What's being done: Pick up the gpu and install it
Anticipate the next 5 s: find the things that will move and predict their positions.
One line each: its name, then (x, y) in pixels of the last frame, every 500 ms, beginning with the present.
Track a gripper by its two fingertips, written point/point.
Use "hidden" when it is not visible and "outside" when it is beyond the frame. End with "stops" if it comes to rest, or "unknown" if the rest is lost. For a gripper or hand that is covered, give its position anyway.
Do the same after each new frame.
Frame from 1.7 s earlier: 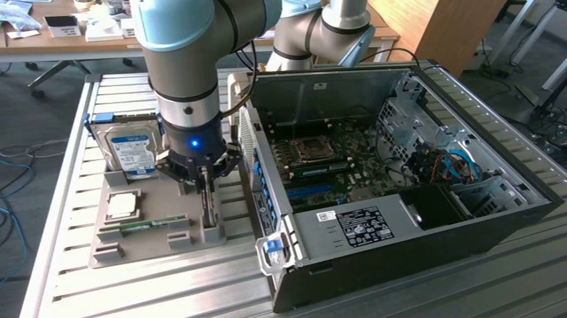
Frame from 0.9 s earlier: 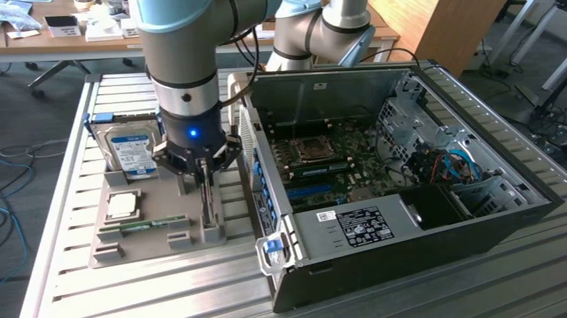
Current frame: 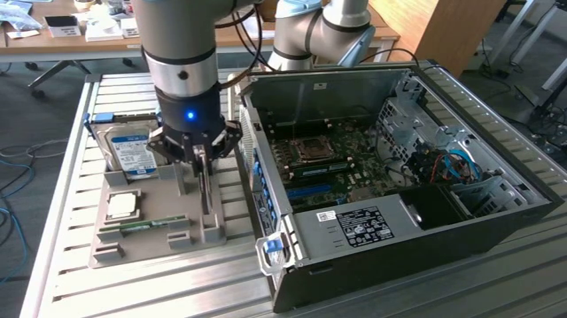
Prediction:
graphics card: (204, 178) (203, 175) (203, 172) (202, 168) (201, 165) (201, 160) (200, 154) (200, 149) (199, 143) (198, 138) (198, 135)
black two-finger gripper: (197, 175)/(211, 173) (196, 172)/(210, 170) (195, 169)/(210, 168) (194, 166)/(210, 164) (193, 163)/(209, 161) (193, 158)/(209, 156) (192, 152)/(208, 151) (191, 147)/(208, 145) (190, 141)/(207, 139) (190, 135)/(206, 134) (189, 132)/(206, 131)

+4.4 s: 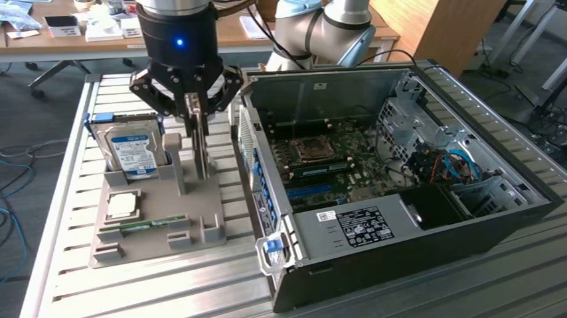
graphics card: (198, 139) (198, 136) (198, 133) (197, 130) (196, 125) (195, 117) (193, 108) (192, 100) (192, 96) (191, 93) (191, 91)
black two-finger gripper: (190, 136)/(206, 134) (189, 133)/(206, 131) (189, 130)/(205, 128) (188, 127)/(205, 125) (187, 123)/(204, 121) (186, 114)/(204, 112) (185, 105)/(203, 103) (183, 97)/(202, 96) (183, 94)/(201, 92) (182, 91)/(201, 89) (182, 89)/(201, 88)

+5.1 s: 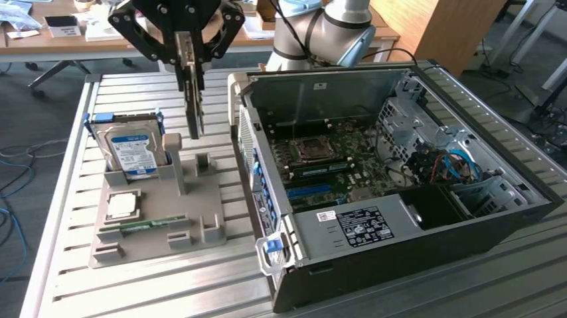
graphics card: (190, 91) (190, 88) (192, 86) (197, 86) (201, 86) (206, 85) (210, 85) (217, 84) (224, 84) (231, 83) (238, 82)
black two-finger gripper: (182, 88)/(201, 87) (181, 86)/(201, 85) (182, 85)/(202, 83) (187, 84)/(206, 83) (191, 84)/(211, 83) (196, 83)/(215, 82) (201, 83)/(220, 82) (208, 82)/(227, 82) (215, 82)/(233, 81) (222, 82)/(240, 81) (229, 81)/(247, 80)

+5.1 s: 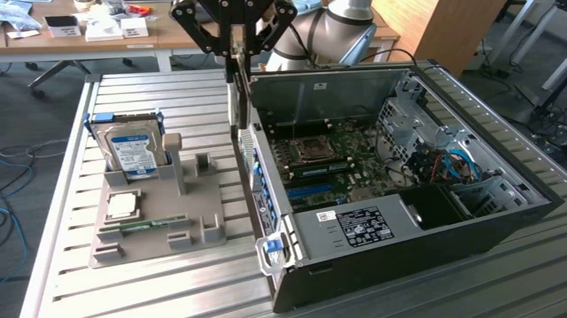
graphics card: (239, 82) (247, 82) (255, 81) (264, 79) (272, 79) (280, 79) (289, 77) (298, 76) (307, 75) (316, 75) (329, 74)
black two-finger gripper: (230, 80)/(248, 79) (238, 80)/(256, 79) (246, 79)/(263, 78) (254, 78)/(271, 77) (262, 77)/(279, 77) (271, 77)/(288, 76) (280, 76)/(297, 75) (290, 76)/(305, 74) (298, 75)/(314, 73) (307, 75)/(323, 73) (319, 74)/(335, 72)

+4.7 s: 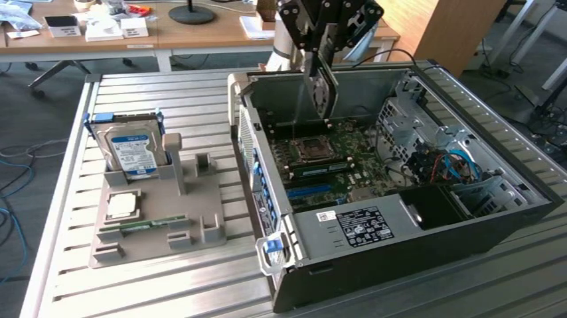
graphics card: (321, 74) (335, 73) (345, 72) (351, 72) (357, 72) (363, 72) (364, 72) (365, 71) (368, 71) (371, 70) (374, 70)
black two-finger gripper: (311, 74)/(327, 72) (325, 73)/(340, 71) (336, 72)/(350, 71) (341, 72)/(356, 70) (347, 72)/(362, 70) (353, 72)/(368, 70) (354, 72)/(368, 70) (356, 71)/(370, 69) (359, 71)/(373, 69) (362, 70)/(376, 69) (366, 70)/(379, 68)

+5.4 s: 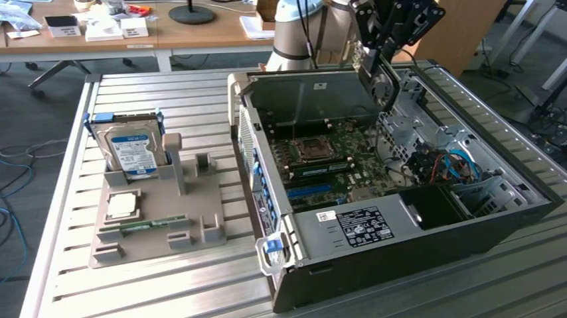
graphics card: (377, 70) (383, 69) (390, 69) (397, 69) (402, 68) (407, 68) (410, 68) (413, 68) stops
black two-finger gripper: (369, 70)/(382, 68) (376, 69)/(388, 67) (383, 69)/(395, 67) (390, 69)/(401, 66) (395, 69)/(406, 66) (400, 69)/(411, 65) (404, 69)/(415, 65) (408, 69)/(418, 65) stops

